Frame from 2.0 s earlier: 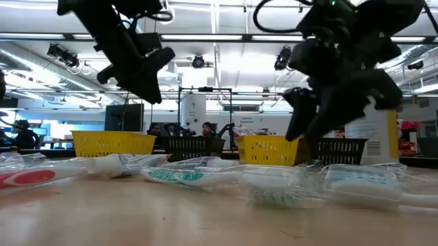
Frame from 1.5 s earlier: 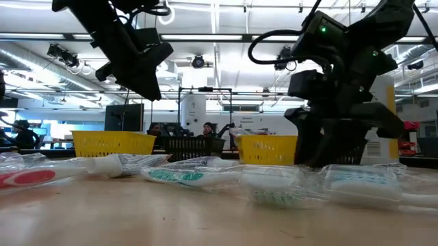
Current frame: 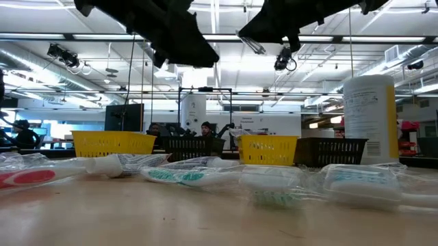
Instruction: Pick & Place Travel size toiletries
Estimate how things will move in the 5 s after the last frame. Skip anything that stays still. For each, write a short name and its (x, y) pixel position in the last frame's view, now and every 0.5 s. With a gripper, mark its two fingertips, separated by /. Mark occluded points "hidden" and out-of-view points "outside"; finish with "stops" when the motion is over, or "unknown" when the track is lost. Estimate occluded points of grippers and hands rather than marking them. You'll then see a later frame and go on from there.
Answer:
small wrapped toothpaste tube: (250, 43) (241, 45) (227, 48) (224, 47) (218, 56) (206, 84) (200, 113) hidden hidden hidden hidden
robot's left gripper: (213, 65)/(218, 60) (226, 58)/(236, 47) (228, 54)/(238, 43) (228, 55)/(234, 48) (229, 55)/(233, 51) (206, 92)/(210, 91) (202, 136)/(205, 135) (200, 145)/(206, 144) (198, 138)/(205, 137) (206, 95)/(212, 89) (204, 88)/(209, 81)
robot's right gripper: (239, 35)/(241, 37) (229, 34)/(231, 37) (217, 36)/(219, 40) (216, 33)/(218, 37) (216, 35)/(218, 38) (232, 70)/(245, 75) (232, 83)/(246, 86) (235, 89)/(246, 91) (228, 90)/(236, 94) (225, 81)/(226, 93) (304, 46)/(286, 78)

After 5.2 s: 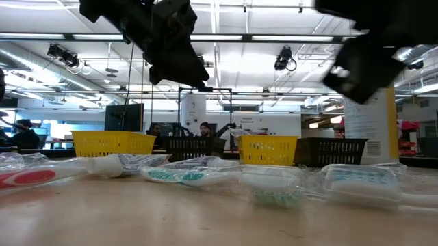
wrapped blue toothbrush: (404, 193) (404, 193) (401, 194) (365, 154) (310, 85) (279, 78) (264, 110) (254, 132) (249, 135) (245, 137) (245, 137)
robot's right gripper: (413, 42)/(371, 87) outside outside outside (290, 49)/(289, 51) (271, 63)/(273, 64) (253, 113)/(255, 113) (246, 130)/(248, 130) (242, 131)/(248, 131) (238, 102)/(248, 107) (247, 82)/(247, 96)

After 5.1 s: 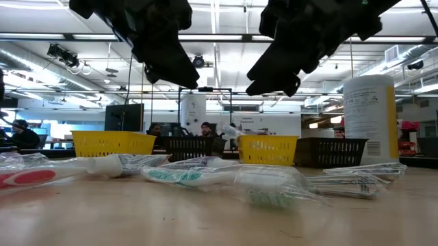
small wrapped toothpaste tube: (200, 166) (200, 166) (200, 166) (201, 167) (209, 166) (275, 108) (306, 125) (337, 142) hidden hidden hidden
robot's left gripper: (196, 87)/(198, 79) (193, 89)/(194, 81) (185, 96)/(186, 90) stops
robot's right gripper: (251, 78)/(249, 92) (237, 94)/(237, 109) (196, 141)/(203, 145) (208, 180)/(216, 179) (215, 176)/(218, 175) (279, 107)/(282, 107) (322, 97)/(328, 95) (331, 143)/(336, 140) (306, 145)/(318, 142) (285, 126)/(295, 125) (264, 87)/(270, 94)

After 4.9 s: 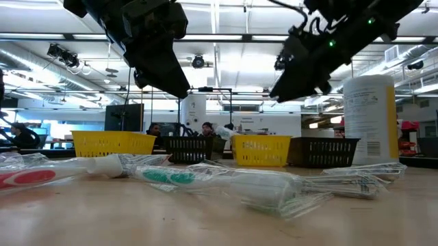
small wrapped toothpaste tube: (366, 172) (366, 172) (366, 172) (366, 172) (330, 149) (284, 121) (246, 91) (229, 71) (226, 67) (222, 68) (214, 78)
robot's left gripper: (186, 96)/(188, 89) (179, 93)/(180, 84) (179, 90)/(180, 82) (179, 90)/(181, 82) (180, 90)/(181, 82) (182, 89)/(184, 82) (203, 69)/(203, 63) (207, 62)/(204, 55) (211, 58)/(208, 51) (211, 57)/(210, 54) (203, 71)/(202, 70)
robot's right gripper: (269, 95)/(276, 100) (267, 75)/(268, 86) (345, 116)/(328, 124) (404, 151)/(376, 154) (401, 186)/(375, 184) (348, 160)/(340, 159) (253, 86)/(250, 91) (243, 81)/(241, 86) (236, 72)/(234, 77) (233, 70)/(231, 76) (242, 94)/(241, 102)

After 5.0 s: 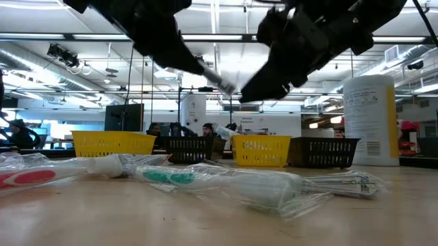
small wrapped toothpaste tube: (214, 78) (202, 107) (194, 132) hidden hidden hidden hidden hidden hidden hidden hidden
wrapped green toothbrush: (226, 187) (226, 187) (226, 187) (226, 187) (226, 187) (226, 187) (226, 187) (226, 187) (225, 181) (223, 164) (234, 120)
robot's left gripper: (203, 71)/(202, 70) (191, 103)/(193, 103) (191, 133)/(194, 134) (193, 139)/(199, 140) (204, 122)/(211, 122) (220, 96)/(222, 89) (204, 79)/(194, 66) (190, 136)/(171, 132) (178, 183)/(159, 189) (180, 171)/(177, 172) (208, 111)/(206, 113)
robot's right gripper: (242, 94)/(241, 102) (247, 98)/(248, 111) (248, 100)/(248, 110) (248, 101)/(248, 109) (248, 101)/(247, 109) (244, 99)/(245, 107) (244, 99)/(245, 107) (244, 98)/(245, 107) (244, 99)/(245, 107) (244, 98)/(245, 108) (249, 92)/(247, 104)

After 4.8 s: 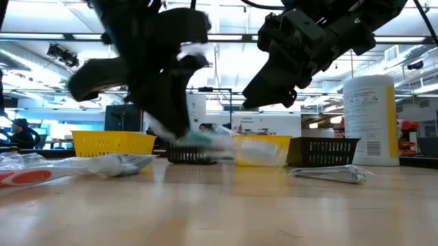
wrapped green toothbrush: (219, 143) (244, 107) (252, 103) (254, 107) (257, 114) (256, 116) (256, 118) (255, 120) (251, 132) (249, 135) (249, 135)
robot's left gripper: (188, 134)/(185, 137) (224, 93)/(222, 95) (229, 91)/(227, 94) (230, 89)/(226, 95) (226, 87)/(223, 93) (194, 23)/(191, 21) (180, 42)/(177, 38) (183, 44)/(181, 40) (182, 45)/(181, 40) (182, 45)/(181, 41) (179, 45)/(177, 38)
robot's right gripper: (245, 95)/(245, 106) (249, 99)/(247, 110) (249, 105)/(249, 108) (252, 109)/(252, 111) (258, 119)/(259, 120) (247, 109)/(248, 110) (245, 92)/(246, 92) (247, 124)/(249, 124) (244, 131)/(249, 133) (238, 122)/(248, 126) (230, 110)/(236, 116)

